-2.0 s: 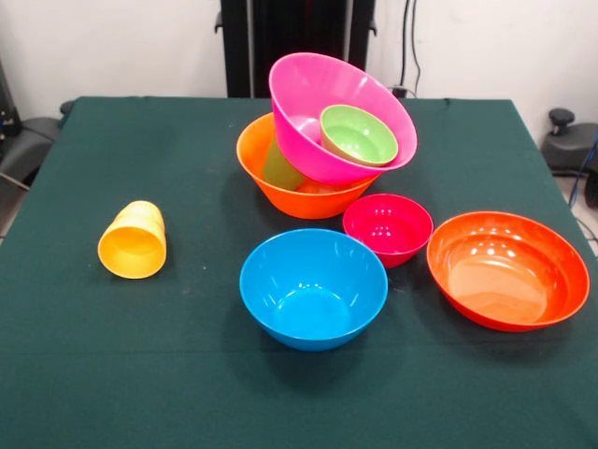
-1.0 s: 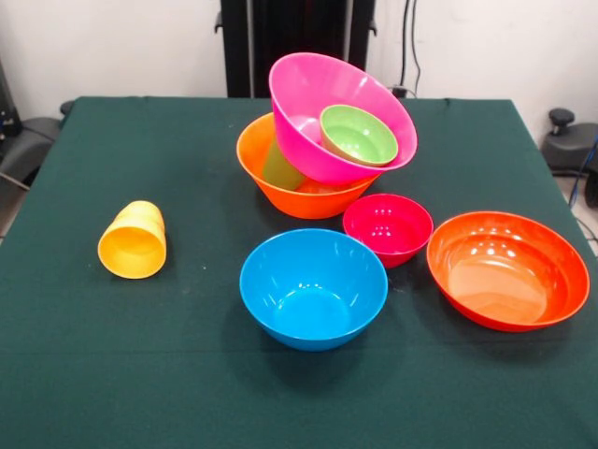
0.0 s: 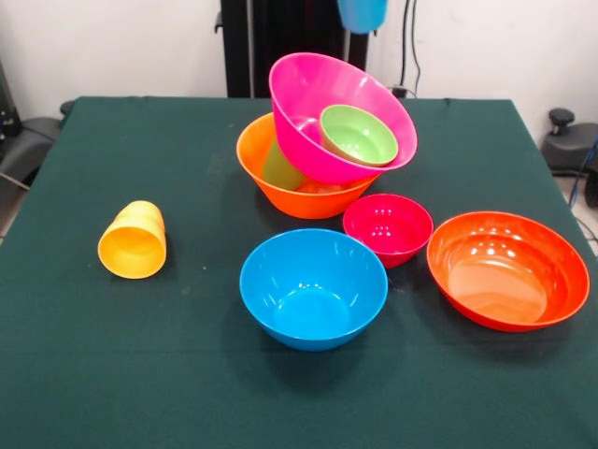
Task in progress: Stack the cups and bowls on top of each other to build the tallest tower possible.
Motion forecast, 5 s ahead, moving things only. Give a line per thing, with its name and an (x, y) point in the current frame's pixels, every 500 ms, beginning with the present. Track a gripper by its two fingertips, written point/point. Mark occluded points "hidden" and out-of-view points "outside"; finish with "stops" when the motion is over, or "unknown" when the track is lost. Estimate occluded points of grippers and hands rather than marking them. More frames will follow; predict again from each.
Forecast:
blue cup: (363, 2) (332, 34) (315, 31) (283, 27) (258, 22) (255, 11) (280, 0) hidden (302, 0) (336, 31) (327, 31)
large pink bowl: (340, 120) (340, 120) (340, 120) (336, 108) (327, 100) (345, 114) (340, 107) stops
small green bowl: (358, 137) (358, 137) (358, 137) (354, 118) (342, 109) (360, 125) (357, 121) (361, 128) stops
gripper: outside (358, 37)/(358, 37) (340, 34)/(340, 34) (301, 31)/(301, 31) (276, 25)/(276, 25) (275, 11)/(275, 11) outside outside outside (362, 38)/(362, 38) (350, 38)/(350, 38)

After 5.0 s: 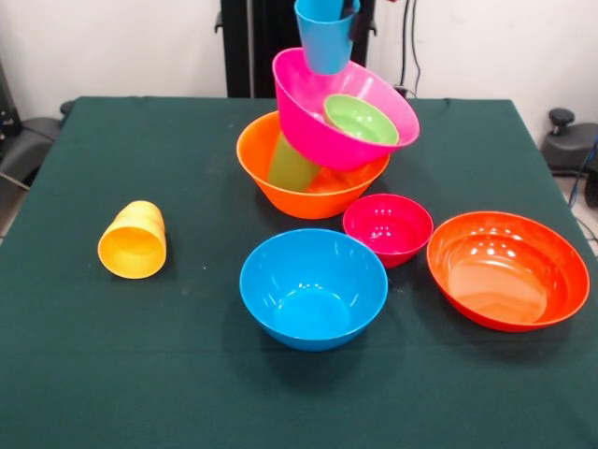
blue cup: (327, 31) (310, 70) (346, 62) (381, 72) (387, 76) stops
gripper: (350, 38)/(350, 38) (342, 20)/(328, 12) (338, 19)/(311, 3) (332, 13)/outside (317, 10)/outside (249, 18)/(230, 3) (167, 19)/(156, 6) (158, 22)/(145, 10) (186, 47)/(169, 35) (169, 48)/(153, 38) outside

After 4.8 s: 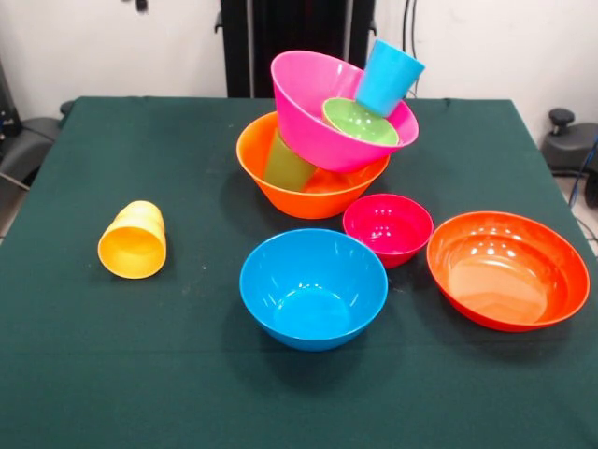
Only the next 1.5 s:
gripper: (141, 11)/(129, 2) outside outside (129, 41)/(96, 33)

